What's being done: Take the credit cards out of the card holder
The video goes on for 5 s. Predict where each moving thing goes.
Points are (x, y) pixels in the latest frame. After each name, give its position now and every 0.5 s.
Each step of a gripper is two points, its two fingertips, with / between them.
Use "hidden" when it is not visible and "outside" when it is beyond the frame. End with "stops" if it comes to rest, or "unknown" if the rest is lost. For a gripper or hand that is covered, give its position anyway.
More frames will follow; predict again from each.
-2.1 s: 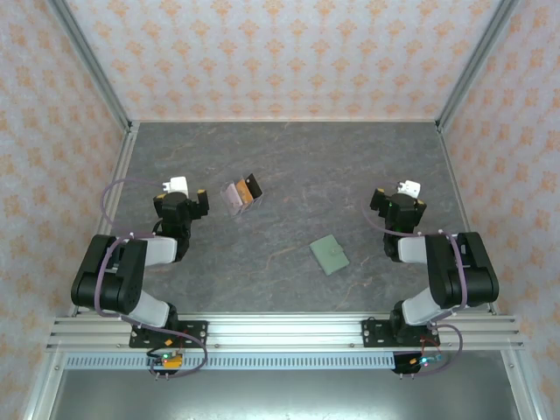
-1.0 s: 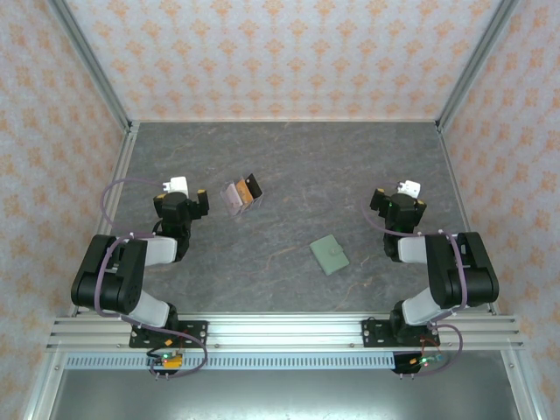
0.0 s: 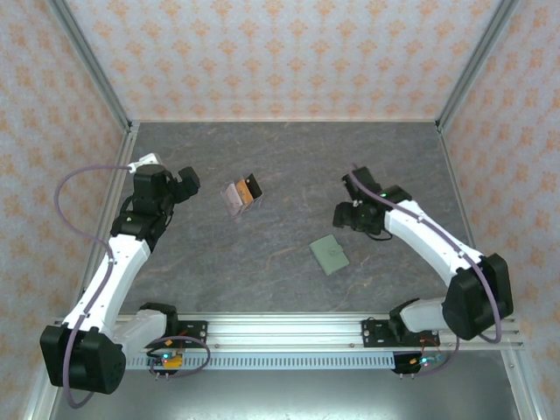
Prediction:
green card holder: (329, 255) (325, 250) (307, 225) (302, 226) (298, 228) stops
robot's left gripper: (157, 188)/(188, 173) (160, 189)/(190, 175) (176, 194)/(204, 180) (221, 207)/(244, 193) (257, 221)/(275, 210) (271, 226)/(285, 217) (273, 230)/(285, 222) (279, 229)/(290, 221) (285, 223)/(288, 220) stops
robot's right gripper: (342, 220)/(365, 225) (325, 250)/(347, 249) (303, 221)/(323, 221) (312, 215)/(328, 218) (314, 225)/(321, 227) (306, 220)/(313, 222) (306, 225)/(313, 227) (305, 226)/(311, 227) (307, 225)/(313, 226) (295, 216)/(306, 219) (292, 223)/(302, 226)

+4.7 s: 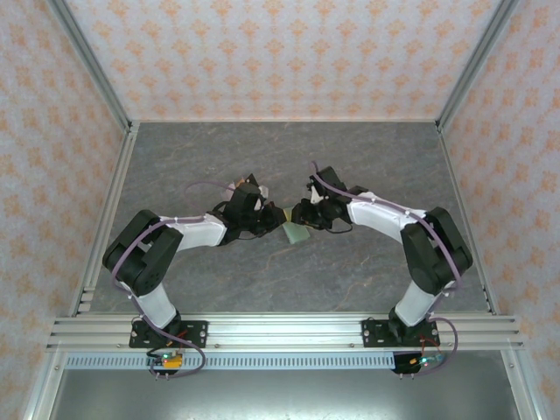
robot's right gripper: (294, 220)/(303, 222) (292, 224)/(301, 226) (298, 222)/(304, 223) (302, 220)/(307, 220) (298, 223)/(306, 224) (293, 227)/(303, 229) (297, 224)/(298, 224) (301, 224)/(301, 224) (317, 220)/(317, 220) (305, 218)/(317, 220) (304, 222)/(307, 223)

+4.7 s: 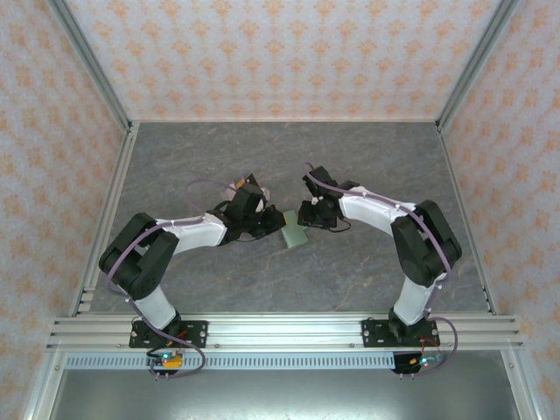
green card holder: (293, 228) (292, 226) (291, 224) (282, 228) (291, 228) stops
robot's left gripper: (284, 223)/(285, 223) (274, 228)/(285, 222) (244, 214)/(270, 204) (239, 214)/(265, 204) (270, 221)/(281, 218) (305, 222)/(306, 222) (303, 230)/(303, 230) (295, 223)/(297, 222) (269, 228)/(284, 225) (270, 235)/(284, 231) (269, 233)/(284, 230)
robot's right gripper: (303, 222)/(314, 223) (306, 222)/(307, 222) (300, 208)/(300, 208) (300, 207)/(300, 207) (322, 215)/(322, 215) (323, 214)/(334, 217) (319, 222)/(320, 222) (317, 233)/(317, 233) stops

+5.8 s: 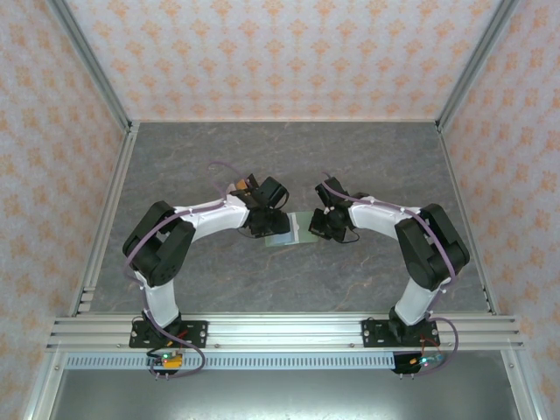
pale pink credit card: hidden hidden (278, 229) (278, 229) (278, 229) (278, 229) (278, 229) (278, 229) (279, 229) (290, 228) (298, 228)
robot's left gripper: (270, 232)/(284, 229) (277, 232)/(291, 229) (292, 227)/(305, 223) (302, 225)/(314, 220) (293, 204)/(306, 197) (246, 220)/(262, 211) (261, 225)/(273, 217) (272, 228)/(280, 223) (274, 228)/(283, 222) (286, 224)/(294, 217) (294, 222)/(305, 215)
robot's right gripper: (317, 234)/(317, 234) (317, 234)/(317, 234) (317, 233)/(317, 233) (324, 225)/(325, 226) (314, 219)/(320, 221) (289, 228)/(297, 230) (292, 230)/(297, 231) (292, 230)/(297, 231) (292, 230)/(297, 231) (302, 213)/(308, 215) (315, 214)/(320, 216)

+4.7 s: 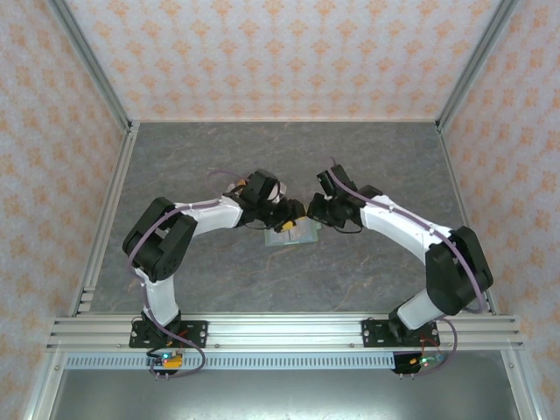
pale pink credit card: (297, 228) (298, 228) (298, 228) (297, 228) (297, 228) (297, 228) (288, 227) (271, 220) (265, 198) (260, 180) (257, 178)
robot's left gripper: (295, 224)/(305, 216) (285, 222)/(294, 217) (284, 226)/(290, 222) (285, 227)/(290, 224) (287, 227)/(292, 224) (289, 225)/(292, 224) (286, 225)/(287, 224) (268, 219)/(269, 219) (252, 196)/(253, 195) (256, 184)/(256, 183) (252, 182)/(254, 179)
robot's right gripper: (312, 213)/(317, 216) (313, 219)/(316, 220) (307, 227)/(312, 228) (306, 228)/(310, 229) (306, 228)/(309, 229) (306, 228)/(309, 229) (307, 228)/(310, 229) (306, 220)/(310, 221) (278, 195)/(293, 203) (265, 180)/(272, 190) (270, 182)/(270, 183)

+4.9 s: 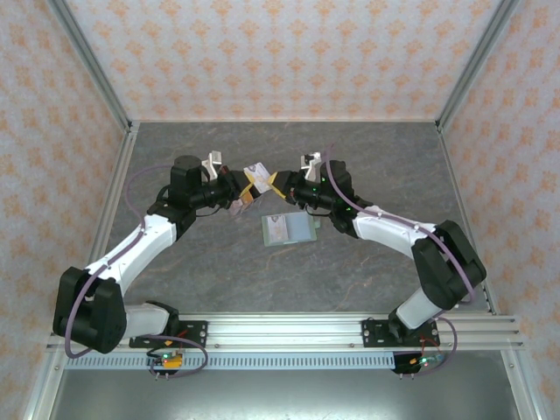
pale pink credit card: (258, 177) (251, 184) (241, 192) (235, 197) hidden (234, 196) hidden hidden hidden hidden hidden
robot's left gripper: (253, 181)/(253, 180) (219, 205)/(236, 184) (191, 220)/(211, 198) (190, 225)/(211, 204) (191, 226)/(212, 204) (201, 224)/(224, 206) (227, 225)/(253, 211) (255, 228)/(269, 222) (266, 231)/(272, 229) stops
robot's right gripper: (269, 180)/(271, 184) (261, 187)/(261, 187) (240, 194)/(240, 194) (238, 193)/(240, 193) (235, 194)/(246, 193) (277, 203)/(291, 204) (285, 218)/(294, 220) (286, 223)/(290, 224) (286, 229)/(289, 230) stops

